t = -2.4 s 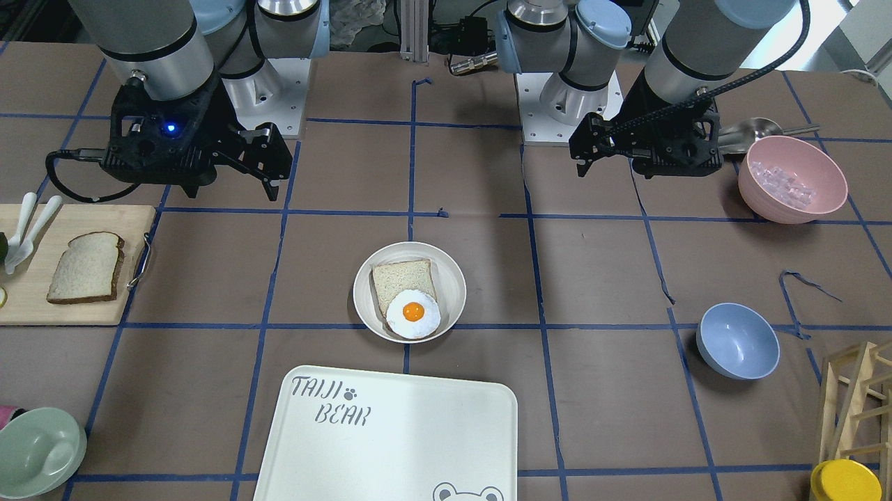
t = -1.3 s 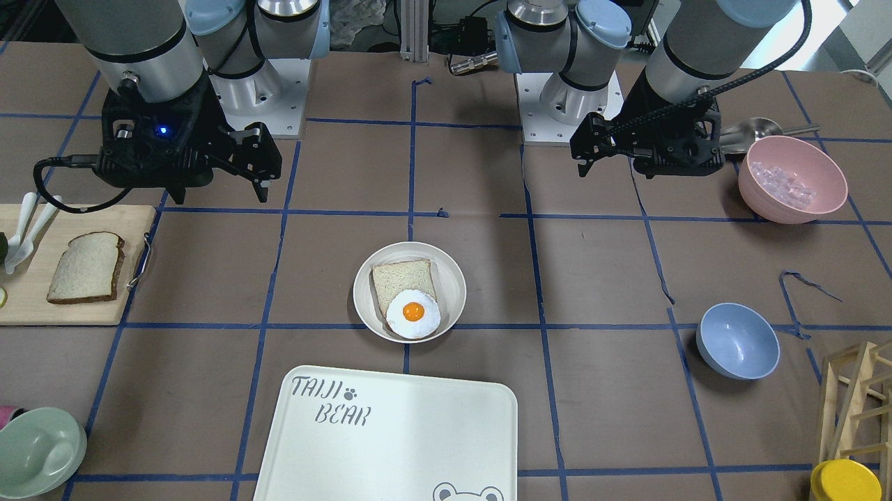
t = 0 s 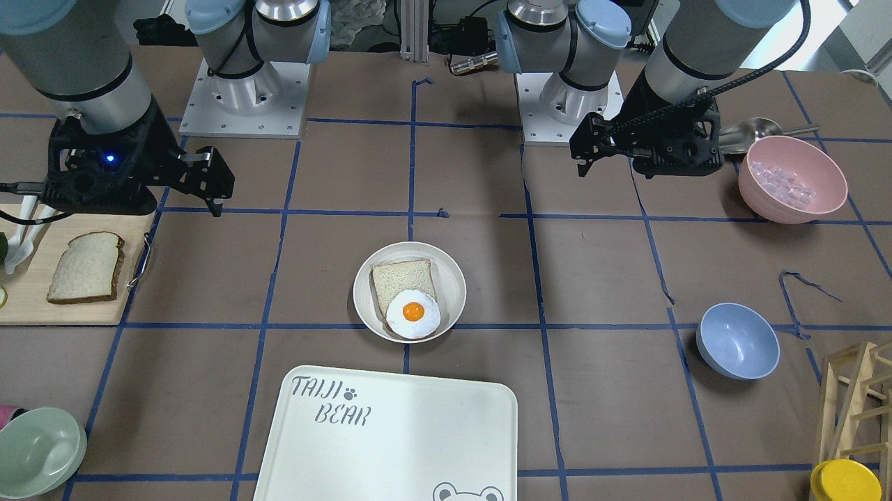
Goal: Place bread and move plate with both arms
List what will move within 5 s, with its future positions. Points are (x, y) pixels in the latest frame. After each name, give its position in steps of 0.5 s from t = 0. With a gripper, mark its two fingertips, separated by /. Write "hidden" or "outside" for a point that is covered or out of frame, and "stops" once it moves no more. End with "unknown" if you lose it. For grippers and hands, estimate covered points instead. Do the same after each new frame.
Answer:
bread slice with dark crust: (86, 267) (86, 267) (86, 267) (86, 267) (86, 267) (83, 269) (76, 273) (68, 276) (128, 280) (252, 283) (329, 286)
robot's right gripper: (213, 211)/(140, 208) (139, 241)/(75, 236) (134, 274)/(85, 272) (130, 276)/(99, 275) (120, 271)/(105, 271) (115, 268)/(112, 268) (100, 264)/(97, 264) (88, 260)/(84, 260) (119, 257)/(114, 256) (293, 259)/(289, 258) (405, 260)/(403, 260)

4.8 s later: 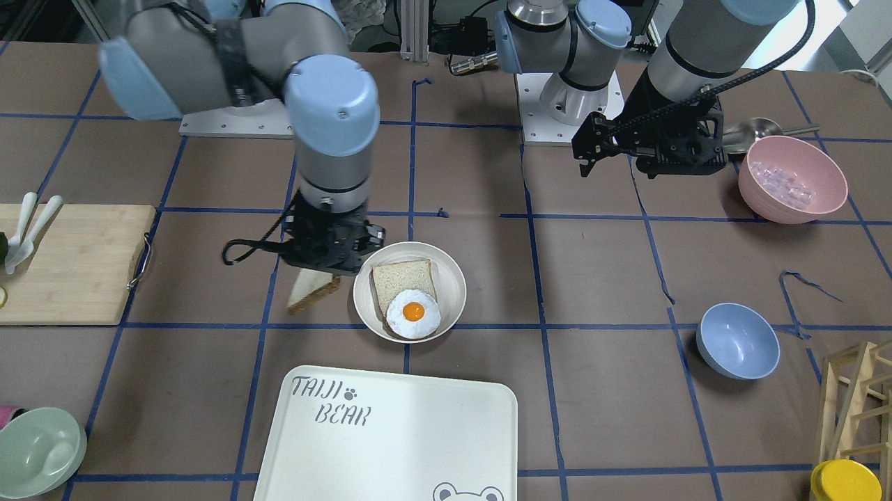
bread slice with dark crust: (315, 284) (344, 287) (373, 290) (393, 292) (399, 292) (405, 291) stops
robot's left gripper: (645, 175)/(585, 173) (645, 175)/(585, 173) (645, 175)/(586, 173) (645, 175)/(585, 174) (644, 178)/(585, 176) (644, 184)/(585, 182) (638, 228)/(581, 228) (591, 259)/(539, 262) (559, 276)/(510, 279) (525, 298)/(477, 297) (493, 303)/(452, 299)
robot's right gripper: (367, 256)/(364, 256) (413, 265)/(411, 264) (407, 265)/(405, 265) (409, 263)/(406, 262) (446, 258)/(397, 257) (341, 260)/(277, 264) (280, 217)/(206, 221) (240, 222)/(164, 227) (228, 220)/(151, 226) stops

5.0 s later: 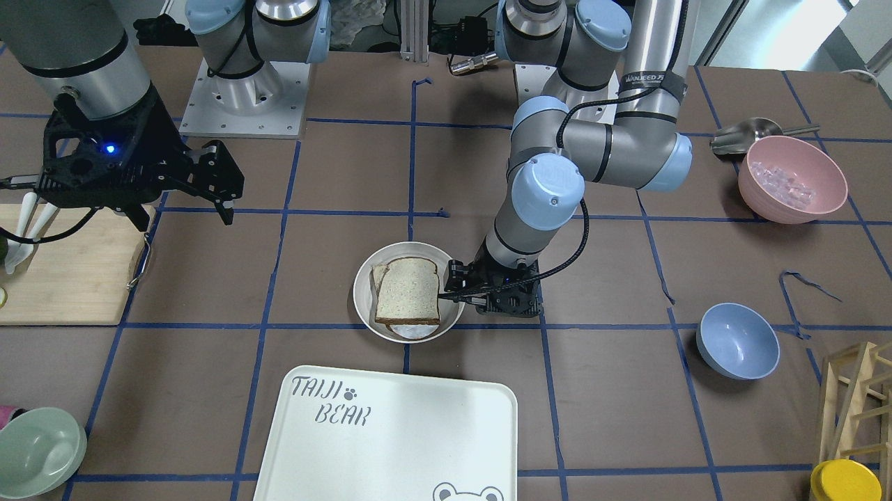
bread slice with dark crust: (408, 291) (410, 290) (411, 290) (411, 291) (400, 299) (396, 320) (397, 346) (390, 387) (380, 435) (378, 447) (378, 452)
round white plate: (410, 292) (411, 292) (413, 291) (413, 292) (403, 300) (401, 319) (403, 345) (399, 385) (391, 431) (387, 441) (385, 444)
pale bread slice: (403, 285) (405, 285) (407, 285) (407, 286) (396, 294) (393, 313) (394, 338) (390, 377) (384, 423) (378, 433) (375, 437)
fried egg: (413, 313) (414, 313) (415, 312) (416, 313) (408, 323) (407, 345) (410, 373) (403, 415) (391, 464) (390, 473) (390, 476)
robot's left gripper: (492, 303)/(452, 299) (486, 298)/(452, 293) (481, 298)/(454, 293) (467, 299)/(464, 299) (457, 300)/(455, 300) (465, 312)/(463, 312) (471, 370)/(469, 369) (465, 425)/(462, 424) (456, 452)/(453, 451) (475, 471)/(444, 462) (562, 431)/(499, 419)

